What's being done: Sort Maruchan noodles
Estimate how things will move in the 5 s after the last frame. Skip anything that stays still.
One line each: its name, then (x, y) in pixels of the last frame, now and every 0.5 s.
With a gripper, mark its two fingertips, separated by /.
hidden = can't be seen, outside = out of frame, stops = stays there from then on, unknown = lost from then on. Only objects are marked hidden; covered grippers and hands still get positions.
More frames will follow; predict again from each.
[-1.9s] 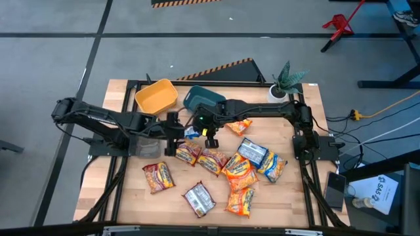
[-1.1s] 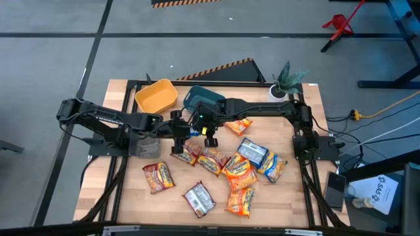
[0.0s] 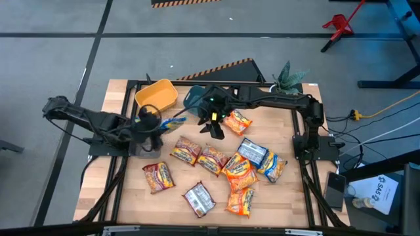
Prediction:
blue noodle packet: (171, 125) (161, 122) (161, 126) (156, 125) (150, 126) (148, 126) stops
robot's left gripper: (167, 124)/(169, 128) (157, 122)/(159, 126) (157, 126)/(158, 131) (152, 125)/(154, 130) (146, 128)/(148, 132) (144, 129)/(146, 134) (147, 135)/(148, 139) (149, 133)/(150, 137) (150, 130)/(151, 135) (149, 125)/(151, 132) (145, 119)/(149, 126)
robot's right gripper: (200, 134)/(199, 127) (184, 133)/(182, 125) (172, 134)/(169, 123) (170, 136)/(167, 125) (169, 137)/(166, 126) (170, 139)/(168, 128) (172, 140)/(170, 129) (173, 141)/(170, 130) (175, 143)/(171, 133) (175, 144)/(171, 134) (174, 155)/(170, 144)

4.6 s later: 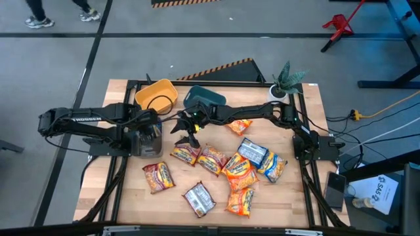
blue noodle packet with white label: (253, 153) (253, 153) (253, 153) (253, 153) (252, 154) (251, 158) (250, 162) (250, 163) stops
orange noodle packet: (237, 168) (237, 168) (237, 168) (237, 168) (237, 168) (235, 172) (233, 175) (233, 176) (232, 176) stops
orange noodle packet: (241, 176) (241, 176) (241, 176) (241, 176) (240, 176) (238, 181) (236, 185) (236, 186) stops
orange noodle packet: (240, 201) (240, 201) (240, 201) (240, 201) (240, 201) (240, 206) (240, 210) stops
robot's left gripper: (147, 123)/(151, 131) (146, 118)/(150, 125) (149, 105)/(155, 112) (173, 112)/(177, 119) (193, 126)/(195, 133) (214, 133)/(216, 139) (223, 137)/(225, 141) (237, 140)/(240, 145) (236, 146)/(240, 150) (234, 148)/(238, 153) (235, 149)/(239, 154)
robot's right gripper: (175, 146)/(171, 136) (173, 153)/(169, 143) (173, 142)/(171, 132) (210, 127)/(212, 118) (248, 138)/(253, 131) (254, 149)/(260, 143) (252, 149)/(258, 144) (256, 157)/(263, 158) (252, 165)/(260, 167) (250, 167)/(257, 169) (250, 172)/(258, 174)

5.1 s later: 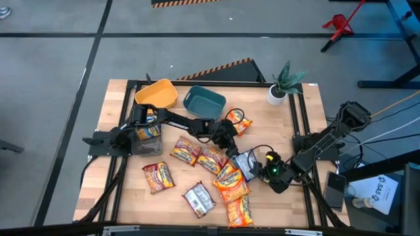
blue noodle packet with white label: (247, 165) (246, 158) (244, 157) (240, 153) (232, 148) (217, 141) (174, 131) (151, 130) (144, 134) stops
robot's left gripper: (235, 148)/(240, 154) (236, 148)/(240, 154) (240, 150)/(245, 154) (240, 152)/(243, 154) (242, 147)/(243, 148) (214, 135)/(215, 137) (164, 126)/(164, 129) (152, 126)/(152, 130) (140, 131)/(139, 135) (143, 134)/(141, 138) (143, 133)/(141, 137)
robot's right gripper: (250, 171)/(258, 173) (248, 157)/(256, 158) (246, 155)/(255, 156) (246, 155)/(254, 155) (248, 151)/(254, 150) (256, 145)/(260, 142) (259, 144)/(263, 140) stops

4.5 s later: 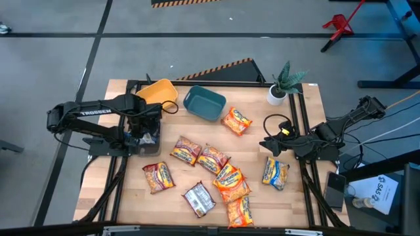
blue noodle packet: (275, 173) (275, 173) (275, 173) (275, 173) (274, 173) (266, 170) (245, 159) (244, 159) (242, 158) stops
robot's left gripper: (143, 134)/(141, 138) (143, 133)/(141, 137) (146, 122)/(144, 130) (162, 103)/(164, 111) (184, 94)/(186, 101) (192, 106)/(193, 114) (197, 109)/(199, 115) (220, 131)/(221, 137) (229, 146)/(230, 150) stops
robot's right gripper: (259, 143)/(264, 139) (259, 144)/(264, 140) (259, 144)/(264, 140) (269, 155)/(277, 154) (276, 172)/(286, 173) (265, 171)/(275, 172) (238, 139)/(246, 140) (257, 161)/(266, 162) (250, 161)/(259, 163) (242, 144)/(251, 143) (255, 155)/(264, 157)

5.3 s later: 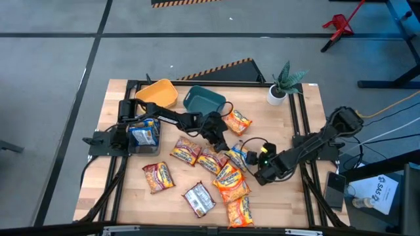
blue noodle packet: (239, 155) (233, 153) stops
robot's left gripper: (227, 145)/(230, 150) (222, 143)/(226, 149) (224, 146)/(228, 151) (225, 147)/(228, 148) (225, 147)/(227, 148) (225, 149)/(227, 149) (228, 143)/(229, 144) (223, 144)/(225, 146) (219, 149)/(224, 153) (222, 148)/(228, 151) (226, 150)/(230, 152)
robot's right gripper: (249, 157)/(257, 159) (241, 153)/(249, 154) (236, 148)/(245, 147) (236, 149)/(244, 148) (237, 149)/(243, 148) (241, 146)/(247, 145) (246, 153)/(251, 151) (243, 153)/(253, 153) (238, 156)/(248, 157) (233, 149)/(243, 150) (230, 152)/(240, 151)

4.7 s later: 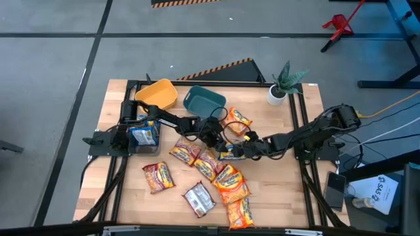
blue noodle packet: (232, 150) (232, 151) (232, 152) (232, 150) (220, 145) (185, 139) (157, 128) (149, 127) (147, 129) stops
robot's left gripper: (223, 149)/(228, 152) (228, 151)/(232, 152) (228, 152)/(232, 153) (230, 149)/(232, 149) (225, 146)/(225, 146) (180, 131)/(182, 135) (143, 128)/(144, 133) (142, 134)/(143, 139) (145, 137)/(146, 142) (146, 140)/(147, 144) (145, 141)/(146, 147)
robot's right gripper: (231, 151)/(241, 151) (230, 153)/(239, 152) (231, 155)/(240, 152) (241, 161)/(248, 155) (247, 156)/(255, 150) (247, 155)/(255, 148) (247, 153)/(255, 147) stops

